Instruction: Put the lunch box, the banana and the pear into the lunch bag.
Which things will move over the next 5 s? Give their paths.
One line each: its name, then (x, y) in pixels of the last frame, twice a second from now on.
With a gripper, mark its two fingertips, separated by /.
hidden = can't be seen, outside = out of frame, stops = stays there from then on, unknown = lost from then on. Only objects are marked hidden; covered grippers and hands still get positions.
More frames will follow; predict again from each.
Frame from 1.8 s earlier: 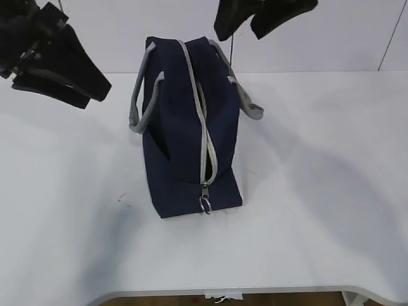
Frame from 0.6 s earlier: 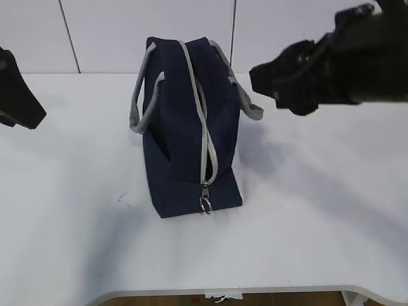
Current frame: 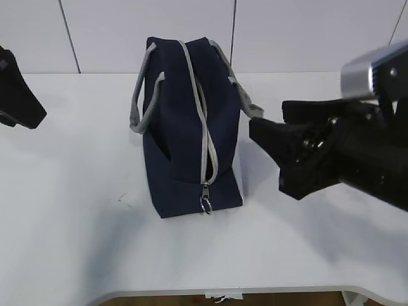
robot's left gripper: (16, 116)/(34, 118) (16, 117)/(34, 118) (16, 117)/(34, 118) (16, 117)/(34, 118) (16, 117)/(34, 118) (16, 117)/(35, 118) (17, 117)/(35, 118) (21, 116)/(39, 116) (22, 116)/(40, 116) (23, 115)/(41, 115) (29, 114)/(46, 113)
robot's right gripper: (253, 126)/(281, 111) (235, 180)/(259, 164) (215, 220)/(237, 203) (201, 218)/(222, 203) (196, 209)/(217, 195) (196, 215)/(217, 201) (198, 214)/(214, 203) (203, 210)/(212, 204) (208, 206)/(208, 206) (211, 208)/(211, 208) (213, 189)/(213, 189)

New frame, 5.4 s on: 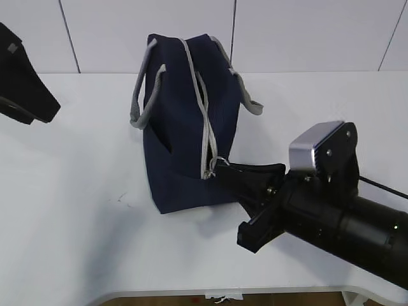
navy lunch bag with grey handles: (191, 123) (188, 117) (185, 113) (178, 105) (171, 96) (167, 97) (164, 103) (161, 108) (158, 113) (157, 115) (156, 117)
robot's left gripper: (31, 113)/(49, 112) (32, 113)/(49, 111) (24, 115)/(42, 115) (60, 112)/(77, 114) (101, 84)/(118, 83) (113, 77)/(133, 76) (132, 97)/(132, 98) (113, 123)/(114, 123) (110, 123)/(110, 124) (107, 125)/(107, 125) (106, 126)/(106, 126)
robot's right gripper: (219, 172)/(219, 172) (203, 135)/(203, 135) (190, 59)/(190, 59) (179, 9)/(179, 9) (161, 6)/(161, 6) (161, 7)/(161, 7) (161, 8)/(161, 8) (171, 7)/(171, 7) (195, 6)/(195, 6) (199, 12)/(199, 12) (204, 19)/(204, 19)

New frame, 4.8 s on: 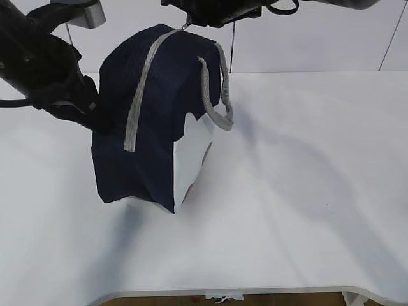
navy lunch bag with grey handles: (156, 116) (157, 118) (156, 124) (156, 134) (156, 134) (157, 136) (153, 136) (149, 136) (143, 128) (136, 111) (134, 113)
robot's left gripper: (106, 126)/(106, 126) (106, 126)/(106, 126) (97, 110)/(114, 113) (111, 43)/(136, 41) (130, 57)/(151, 56) (131, 60)/(152, 55) (140, 71)/(153, 68) (144, 76)/(144, 76) (138, 63)/(138, 63) (139, 40)/(139, 40) (134, 31)/(134, 31)
robot's right gripper: (199, 18)/(199, 18) (205, 31)/(205, 31) (196, 44)/(196, 44) (195, 46)/(195, 46) (196, 45)/(196, 45) (196, 47)/(196, 47) (196, 48)/(196, 48) (194, 39)/(194, 39) (198, 21)/(198, 21) (211, 23)/(212, 23) (213, 58)/(213, 58)

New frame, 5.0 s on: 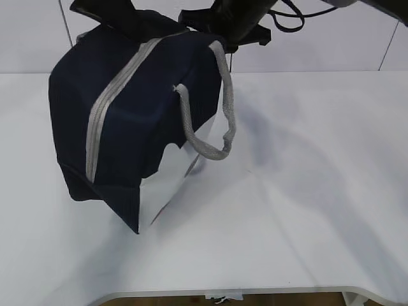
navy lunch bag with grey handles: (134, 112) (130, 116) (138, 127) (140, 135) (136, 141) (128, 143) (121, 144) stops
robot's left gripper: (135, 31)/(135, 31) (134, 32)/(134, 32) (142, 50)/(142, 50) (150, 65)/(151, 65) (137, 64)/(152, 67) (112, 60)/(133, 67) (64, 12)/(90, 20) outside/(6, 18) outside stops
robot's right gripper: (213, 56)/(213, 56) (214, 69)/(214, 69) (216, 77)/(216, 77) (215, 79)/(219, 79) (215, 68)/(240, 69) (229, 47)/(255, 45) (239, 50)/(266, 46) (303, 64)/(336, 55) (392, 105)/outside outside outside

